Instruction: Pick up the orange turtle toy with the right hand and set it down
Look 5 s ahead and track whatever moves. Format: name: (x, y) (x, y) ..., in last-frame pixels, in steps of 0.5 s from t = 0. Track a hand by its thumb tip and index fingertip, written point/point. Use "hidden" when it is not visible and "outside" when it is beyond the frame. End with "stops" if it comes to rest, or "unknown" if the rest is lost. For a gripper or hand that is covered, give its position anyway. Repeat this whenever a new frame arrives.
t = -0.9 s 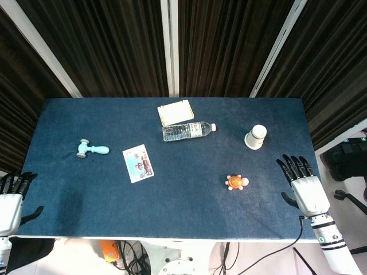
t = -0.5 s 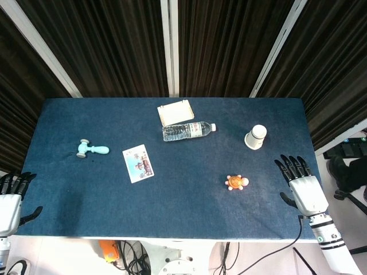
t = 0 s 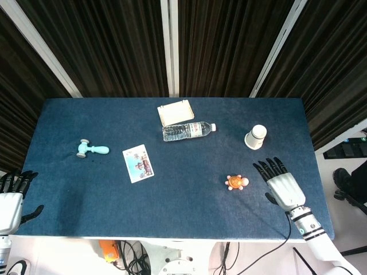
right hand: (266, 194)/(253, 164) (244, 189)/(231, 167) (236, 188)/(228, 176) (235, 188)/(228, 177) (240, 190)/(227, 169) (239, 188)/(231, 174) (241, 188)/(231, 172) (242, 187)/(233, 170) (242, 187)/(236, 175) (252, 190)/(240, 164) (280, 197)/(273, 164)

